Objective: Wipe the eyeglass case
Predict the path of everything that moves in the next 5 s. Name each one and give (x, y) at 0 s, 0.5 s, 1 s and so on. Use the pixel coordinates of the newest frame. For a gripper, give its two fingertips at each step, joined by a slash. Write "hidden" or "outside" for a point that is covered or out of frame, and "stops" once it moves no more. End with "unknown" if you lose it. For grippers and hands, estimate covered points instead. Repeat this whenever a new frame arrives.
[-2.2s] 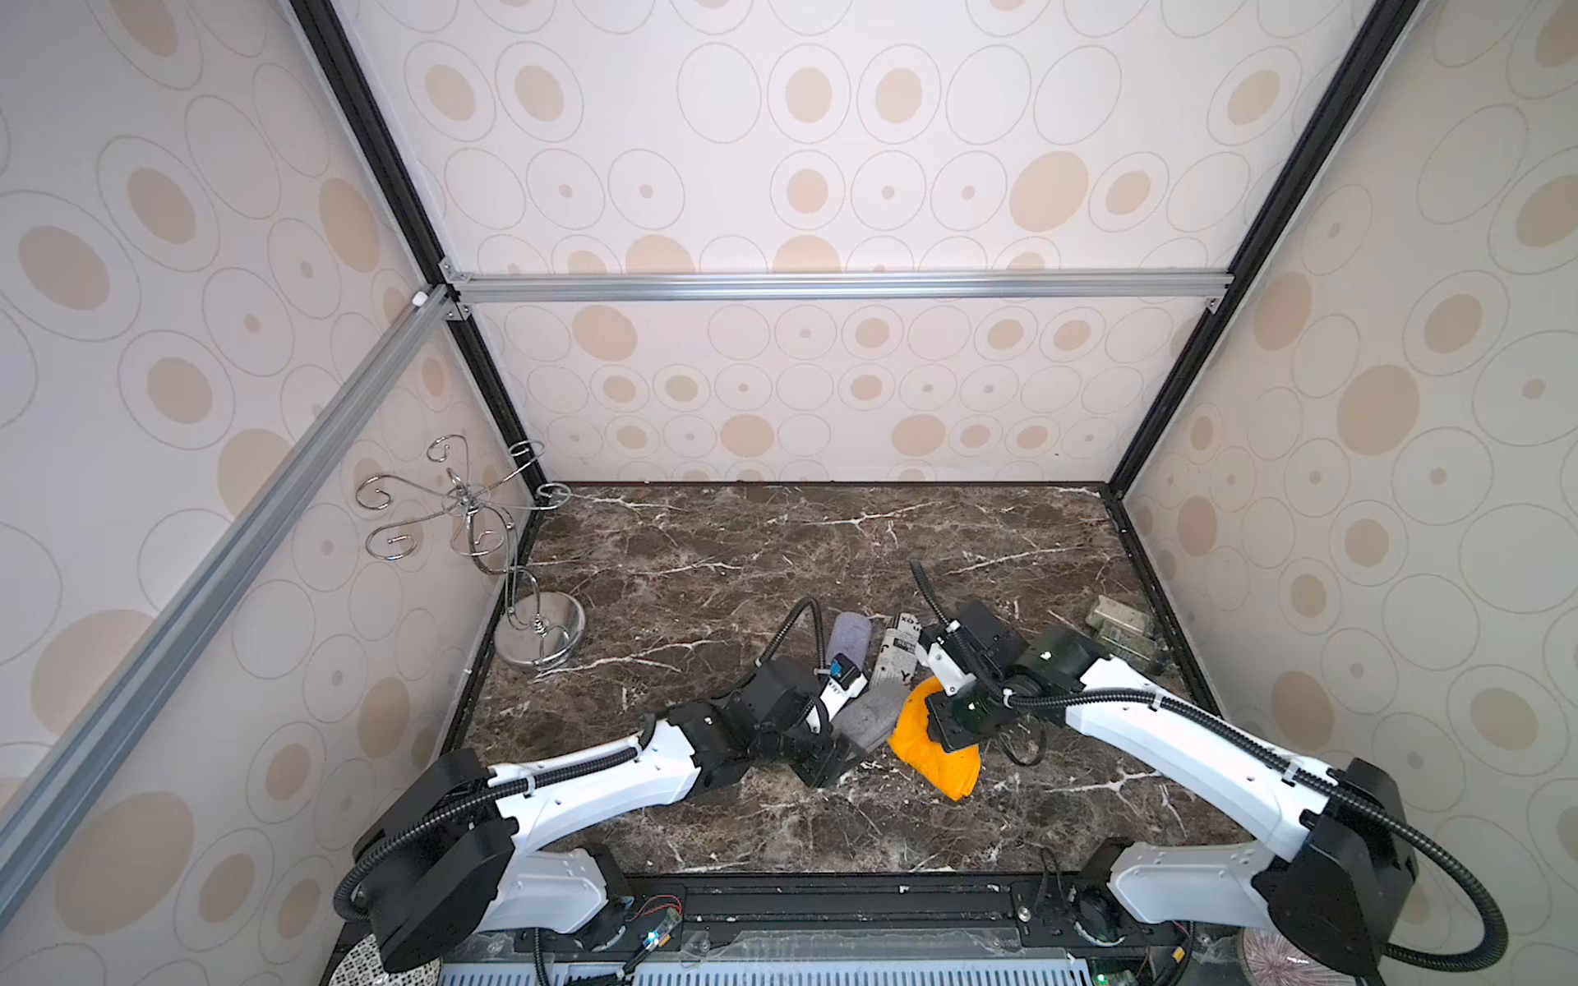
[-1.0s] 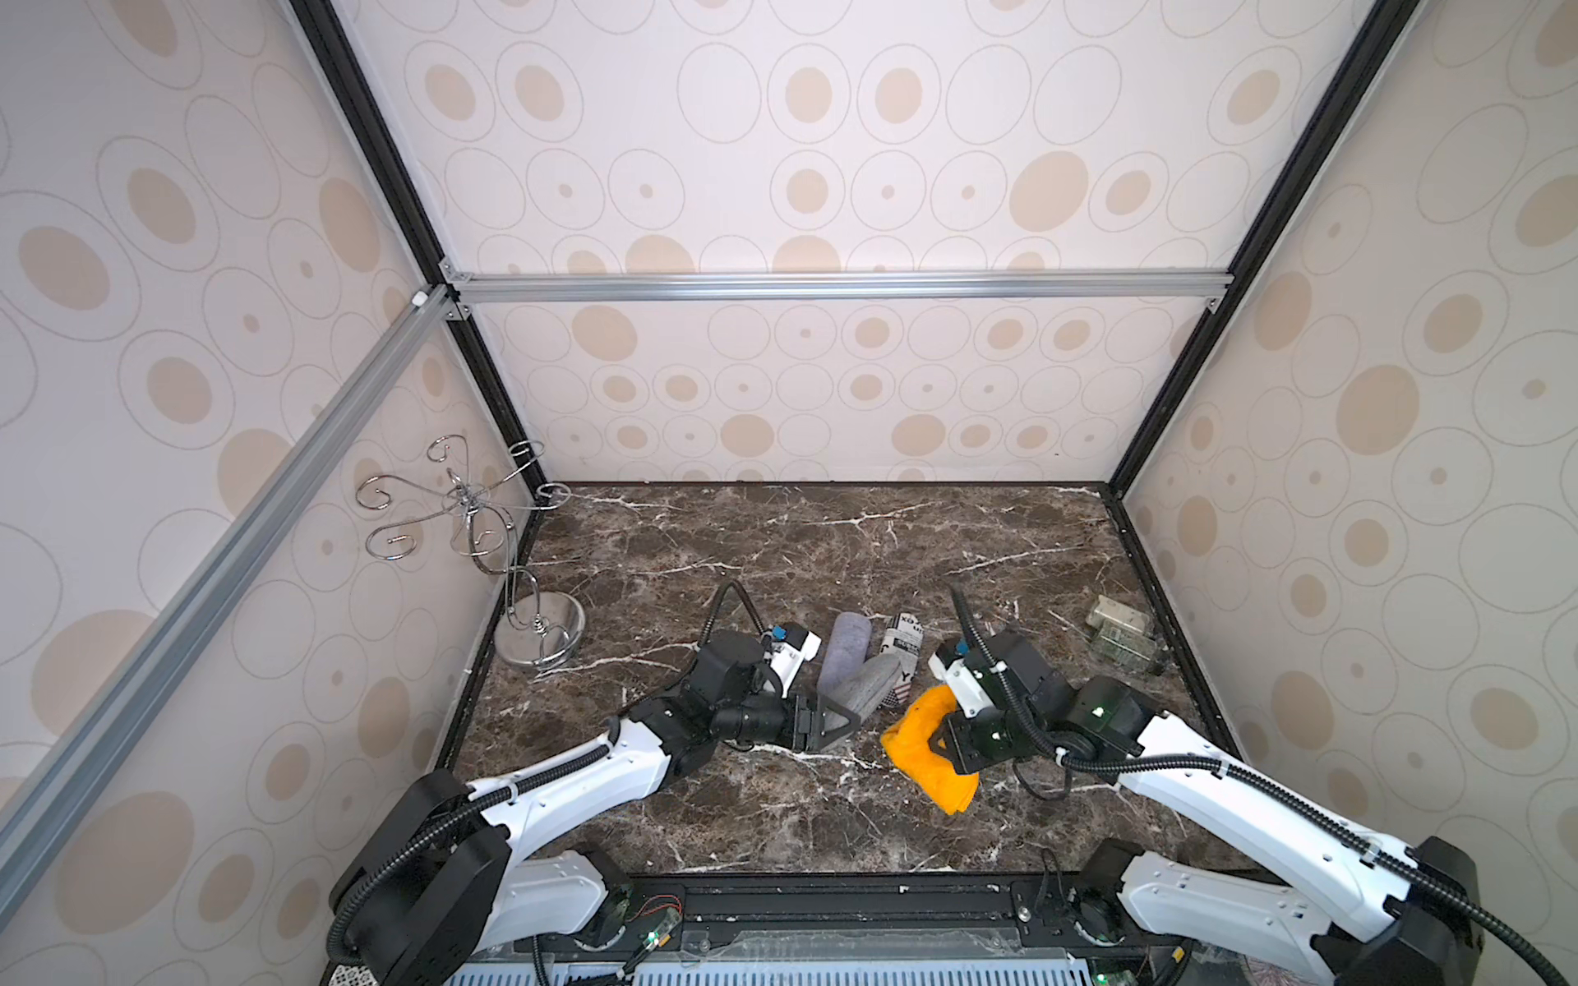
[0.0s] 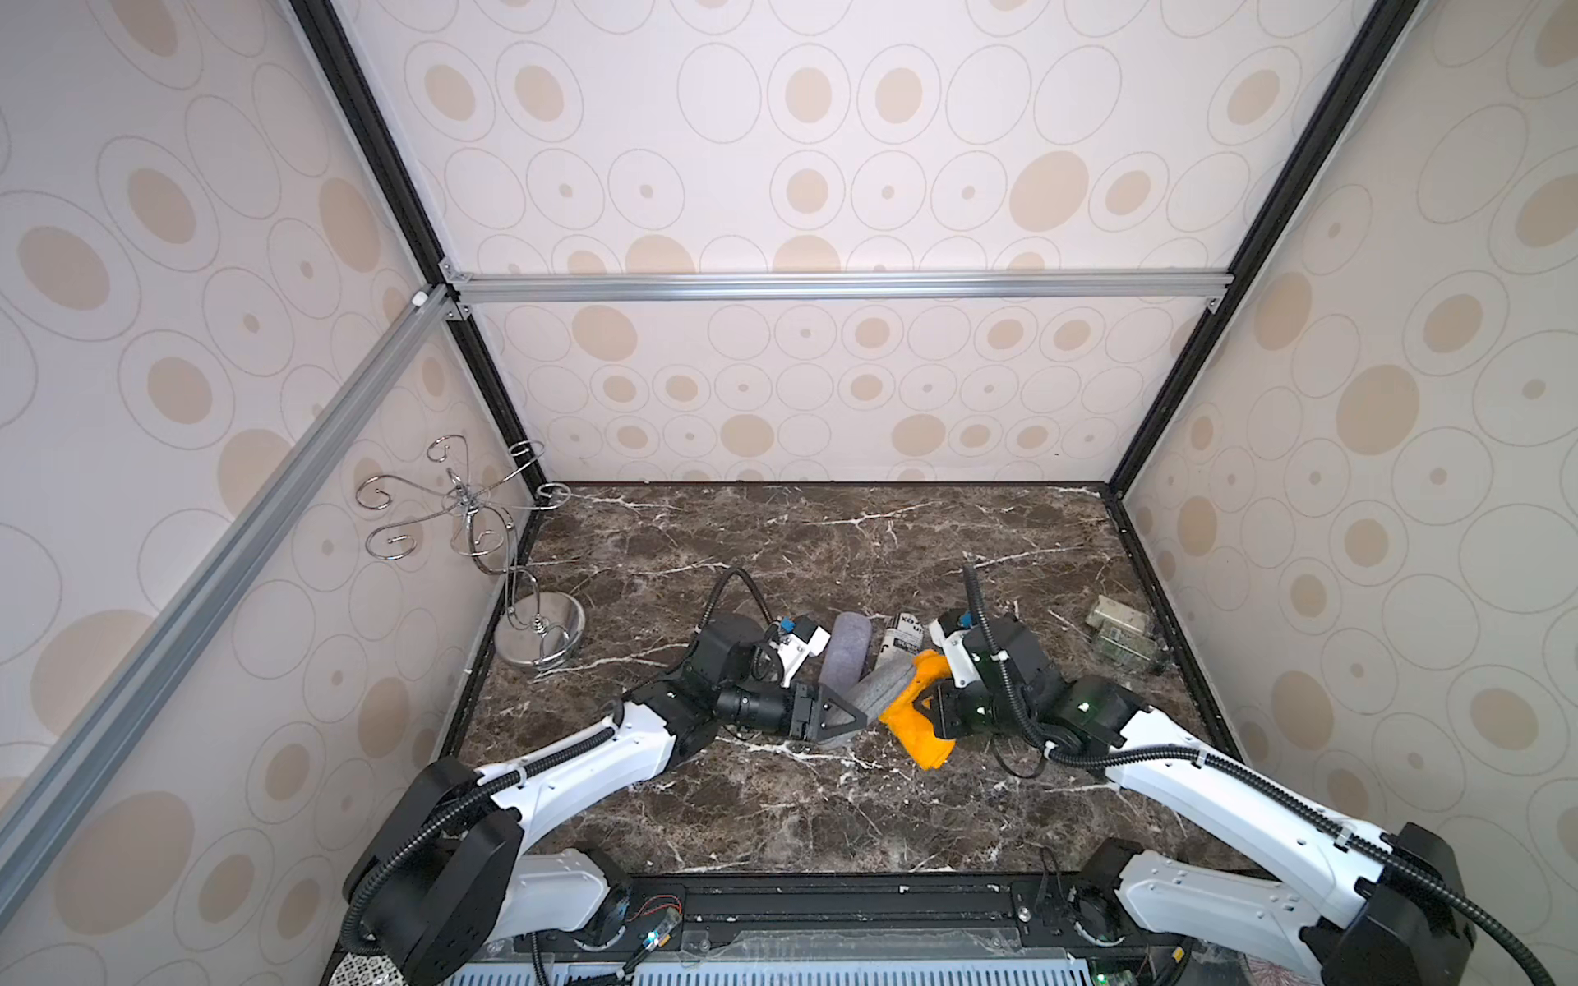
grey eyeglass case: (868, 698) (871, 698) (872, 701) (873, 710) (887, 733) (898, 750) (895, 763) (903, 767) (907, 767) stops
orange cloth: (922, 710) (893, 747) (926, 719) (900, 752) (939, 739) (961, 736) (949, 740) (958, 745) (964, 747) (952, 701) (940, 690)
left gripper: (856, 712)/(868, 722) (860, 711)/(870, 721) (860, 715)/(870, 725) (858, 721)/(870, 733) (860, 742)/(878, 762) (863, 757)/(886, 784) (857, 770)/(879, 795) (864, 772)/(886, 799) (868, 772)/(890, 799) (875, 767)/(895, 799) (880, 767)/(900, 799)
right gripper: (912, 700)/(920, 710) (888, 734)/(895, 743) (919, 708)/(926, 718) (893, 739)/(900, 749) (929, 726)/(937, 737) (950, 718)/(958, 731) (937, 724)/(944, 736) (948, 730)/(955, 742) (954, 732)/(961, 744) (945, 681)/(952, 696) (935, 675)/(942, 690)

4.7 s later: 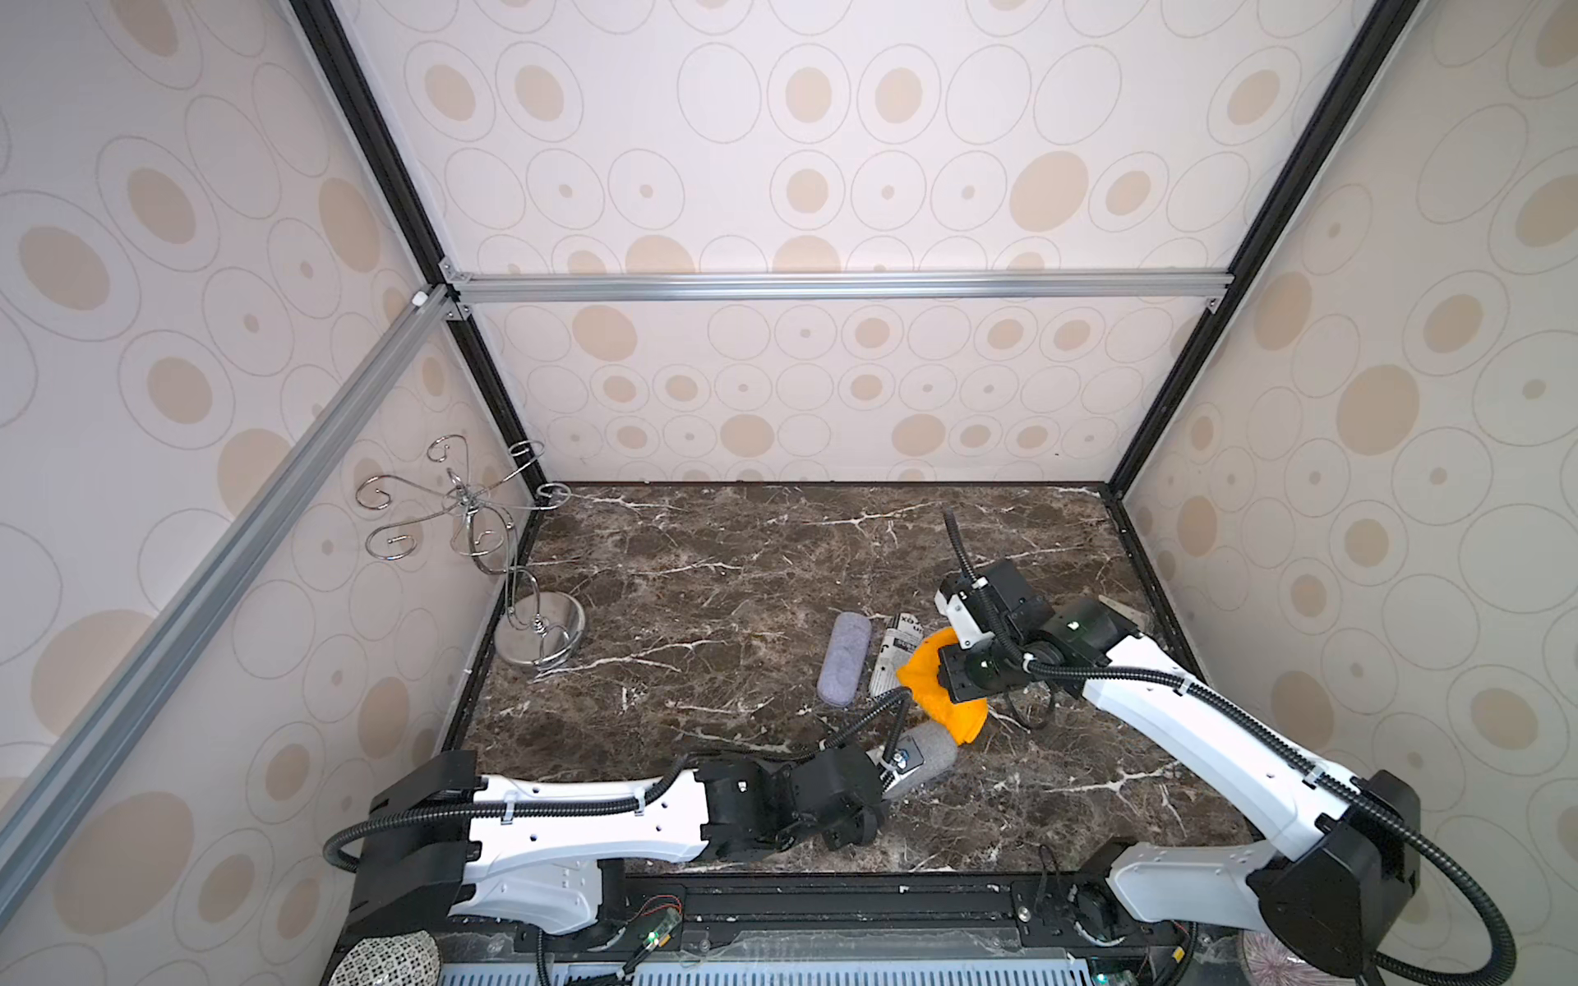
grey eyeglass case: (915, 762) (919, 764) (924, 765) (927, 766) (925, 764) (923, 762) (822, 712) (756, 698) (743, 704) stops
orange cloth: (944, 688) (938, 691) (931, 695) (925, 698) (942, 701) (958, 704) (955, 730) (935, 743) stops
left gripper: (878, 767)/(897, 799) (882, 768)/(901, 800) (885, 768)/(905, 801) (887, 769)/(907, 801) (885, 768)/(905, 800) (883, 767)/(903, 799) (792, 722)/(825, 741) (735, 707)/(776, 718) (726, 712)/(768, 722) (725, 719)/(771, 729) (732, 740)/(781, 748)
right gripper: (937, 670)/(944, 685) (933, 679)/(941, 693) (930, 687)/(937, 700) (925, 693)/(932, 705) (939, 695)/(947, 707) (954, 697)/(961, 710) (952, 719)/(957, 730) (933, 733)/(938, 742) stops

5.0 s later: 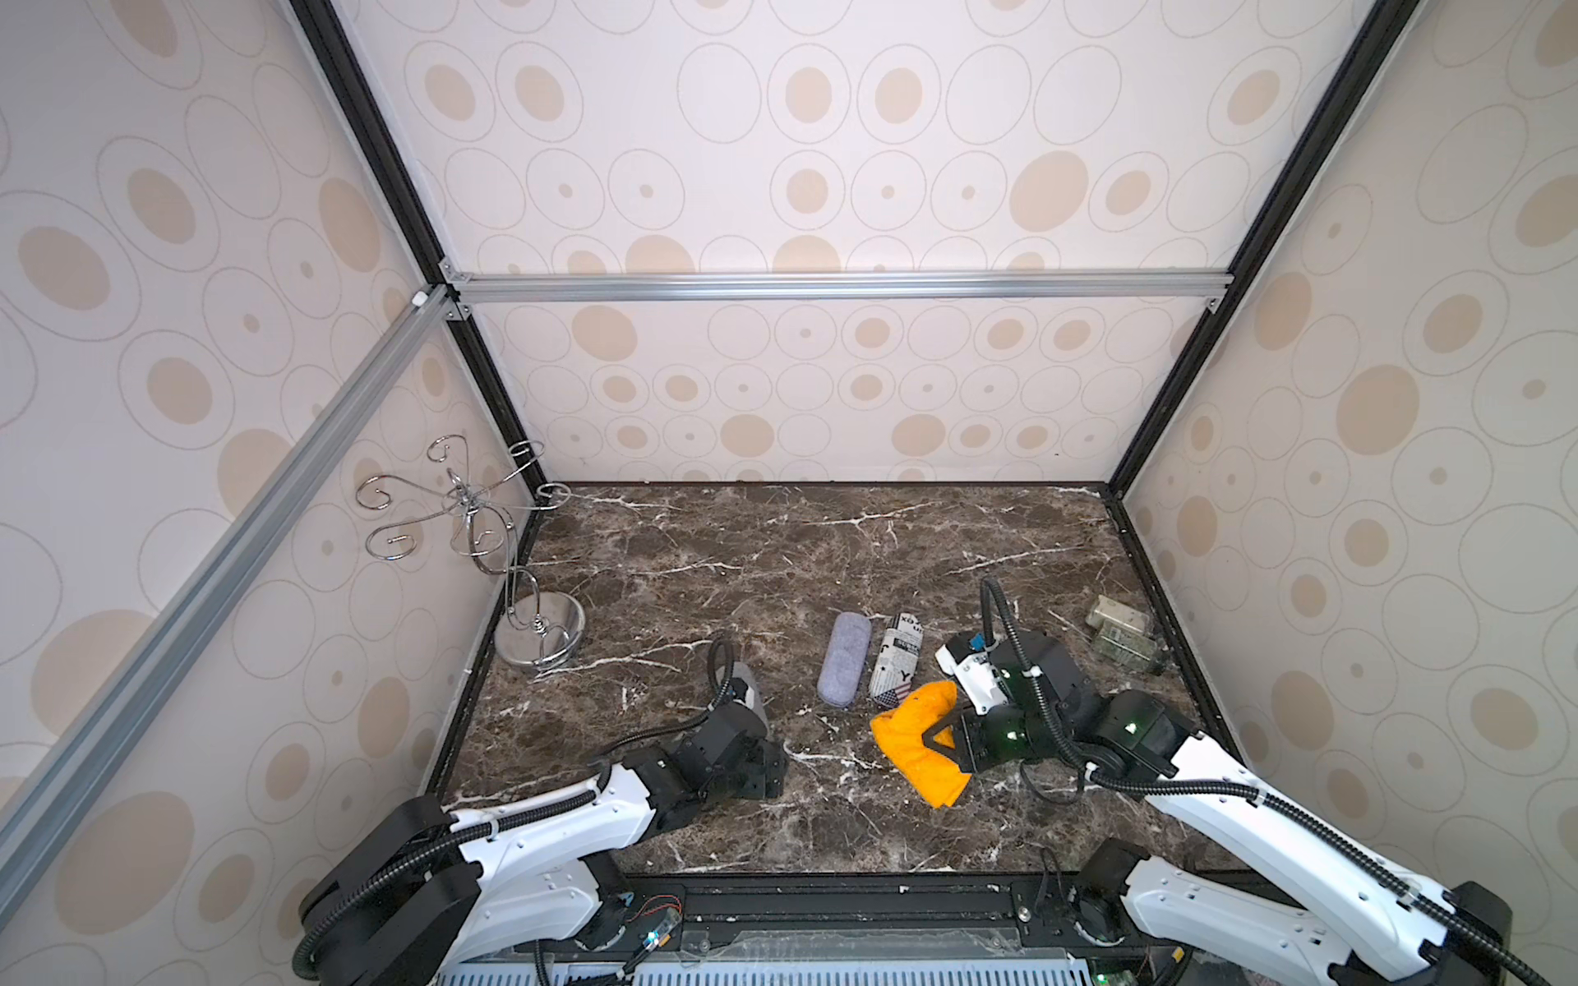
grey eyeglass case: (747, 707) (767, 702) (770, 700) (755, 703) (748, 704) (750, 703) (750, 701) (751, 700) (798, 703) (861, 735) (871, 744)
orange cloth: (925, 744) (928, 744) (931, 746) (931, 747) (928, 747) (925, 747) (925, 749) (925, 748) (929, 719) (919, 692) (895, 715)
left gripper: (732, 742)/(782, 749) (754, 738)/(806, 748) (763, 726)/(815, 736) (744, 704)/(792, 712) (727, 704)/(775, 712) (722, 722)/(772, 732) (724, 725)/(770, 735) (727, 721)/(768, 731) (770, 723)/(805, 738) (827, 746)/(860, 770) (838, 754)/(870, 781)
right gripper: (922, 732)/(927, 742) (926, 734)/(931, 744) (929, 736)/(934, 746) (927, 737)/(932, 747) (924, 737)/(929, 747) (922, 737)/(927, 747) (920, 739)/(925, 749) (921, 738)/(926, 748) (927, 709)/(932, 719) (914, 682)/(921, 692) (892, 705)/(899, 715)

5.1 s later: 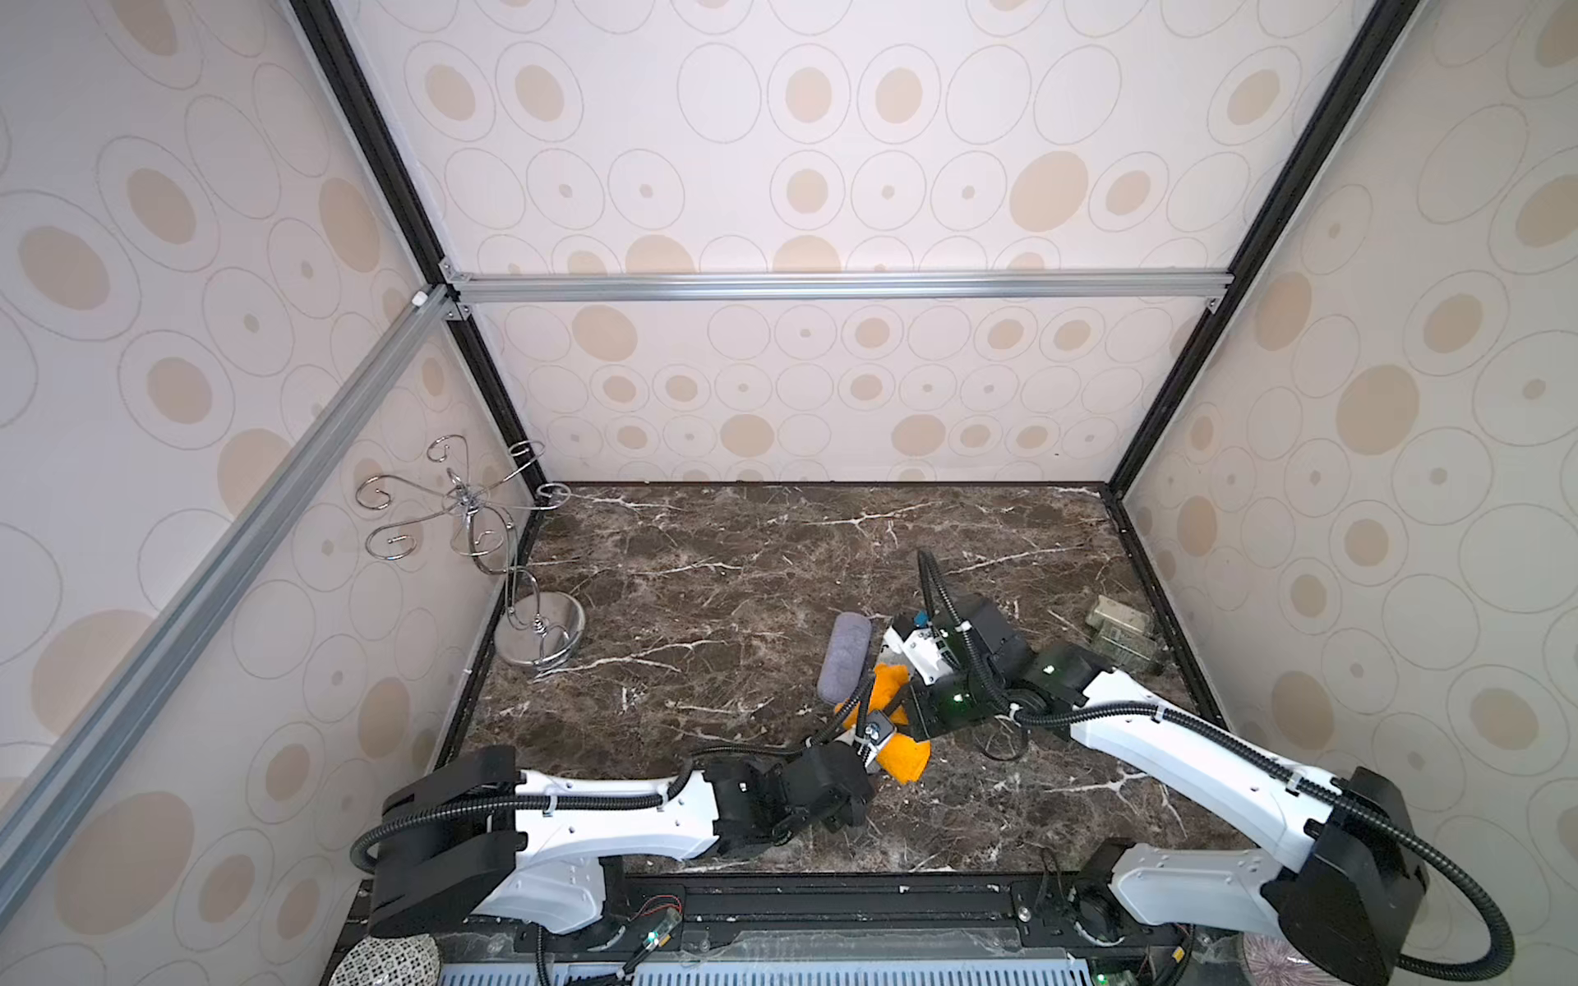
orange cloth: (890, 722) (927, 712) (920, 716) (925, 714) (920, 712) (899, 715) (889, 724) stops
right gripper: (888, 712)/(895, 722) (925, 700)/(932, 712) (915, 704)/(923, 716) (921, 704)/(929, 714) (915, 702)/(922, 713) (892, 706)/(899, 718) (884, 715)/(891, 725) stops

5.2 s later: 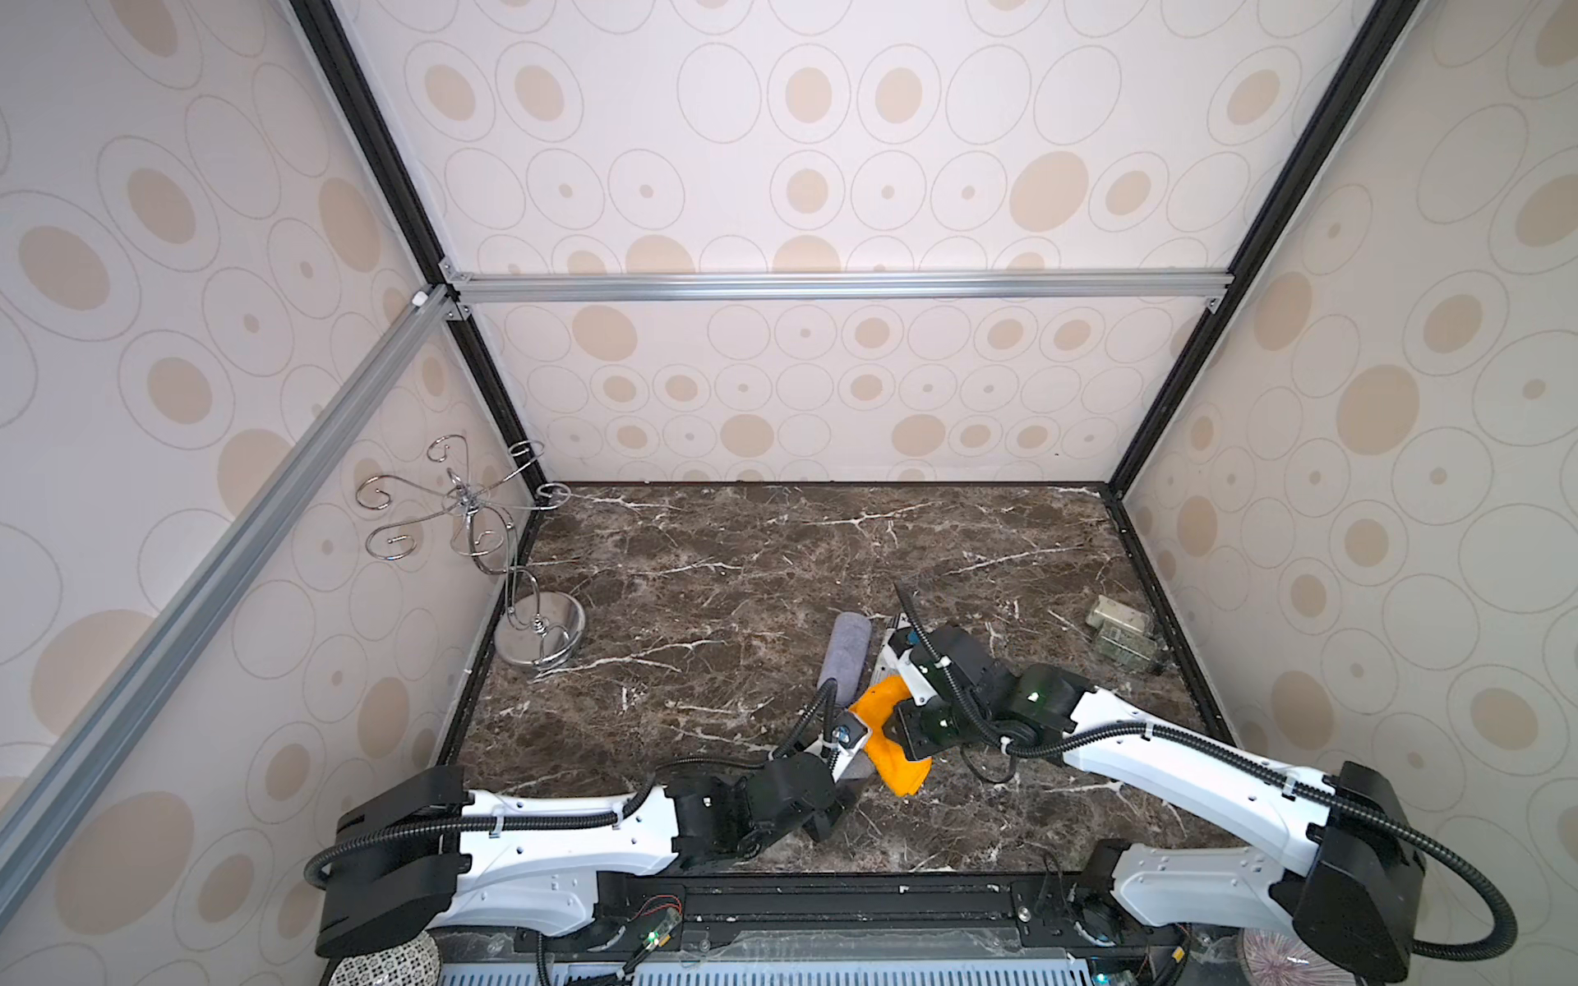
grey eyeglass case: (853, 752) (855, 732) (860, 728) (856, 730) (857, 732) (855, 736) (859, 731) (856, 727) (868, 712) stops
orange cloth: (893, 735) (934, 728) (939, 751) (916, 758) (929, 754) (916, 767) (934, 751) (915, 757) (930, 747) (893, 749) (910, 747)
left gripper: (821, 759)/(851, 789) (823, 742)/(846, 765) (826, 735)/(846, 757) (825, 737)/(845, 758) (823, 738)/(843, 761) (822, 741)/(842, 763) (826, 738)/(846, 760) (828, 735)/(848, 752) (853, 712)/(863, 722) stops
right gripper: (883, 725)/(890, 737) (931, 716)/(938, 728) (935, 738)/(942, 751) (905, 742)/(913, 755) (916, 737)/(923, 749) (902, 751)/(910, 763) (924, 737)/(932, 749) (905, 744)/(912, 757) (927, 735)/(934, 747) (885, 737)/(893, 747) (902, 735)/(910, 744)

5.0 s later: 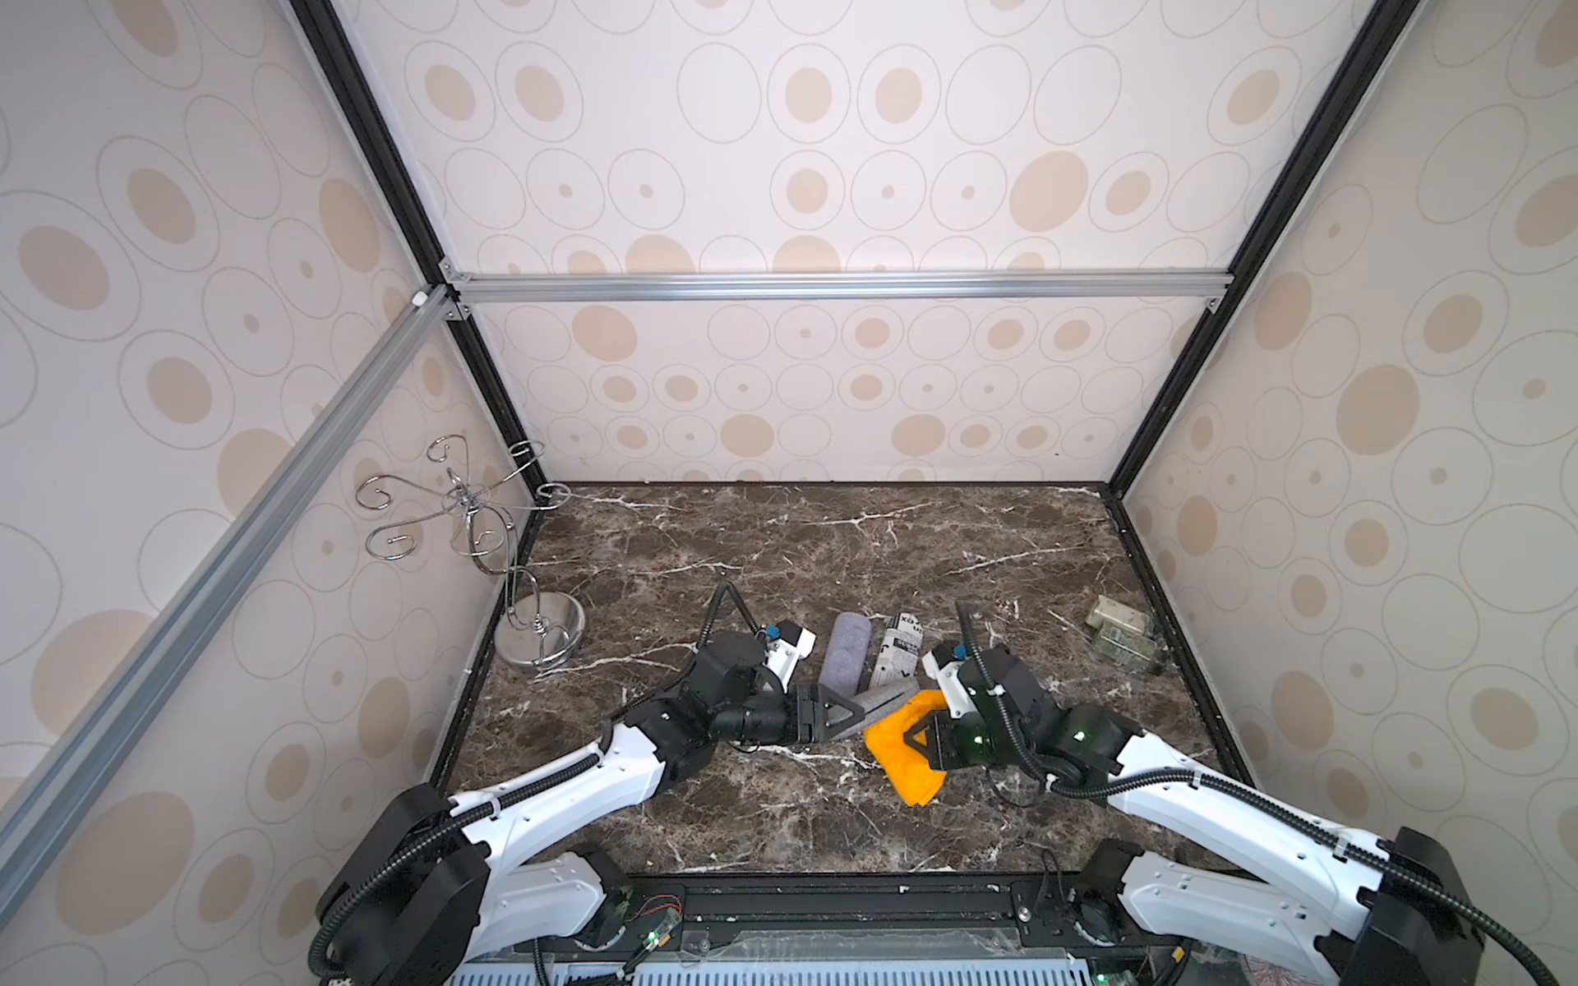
grey eyeglass case: (865, 707) (873, 707) (870, 712) (885, 732) (897, 757) (920, 778) (927, 784) (925, 776) (921, 764) stops
orange cloth: (910, 747) (930, 737) (893, 767) (976, 732) (942, 705) (919, 705) (917, 710) (932, 718) (964, 726) (996, 735) (996, 743)
left gripper: (853, 707)/(863, 717) (858, 710)/(868, 720) (858, 712)/(868, 722) (856, 735)/(873, 759) (865, 767)/(895, 794) (884, 782)/(919, 811) (890, 786)/(925, 818) (886, 781)/(918, 813) (879, 771)/(906, 805) (873, 762)/(895, 796) (873, 764)/(895, 798)
right gripper: (902, 735)/(910, 744) (922, 725)/(930, 735) (890, 752)/(897, 762) (969, 715)/(976, 727) (930, 693)/(937, 705) (911, 695)/(919, 706) (911, 702)/(918, 713) (924, 710)/(931, 720) (955, 719)/(962, 729) (986, 727)/(994, 737) (980, 731)/(987, 743)

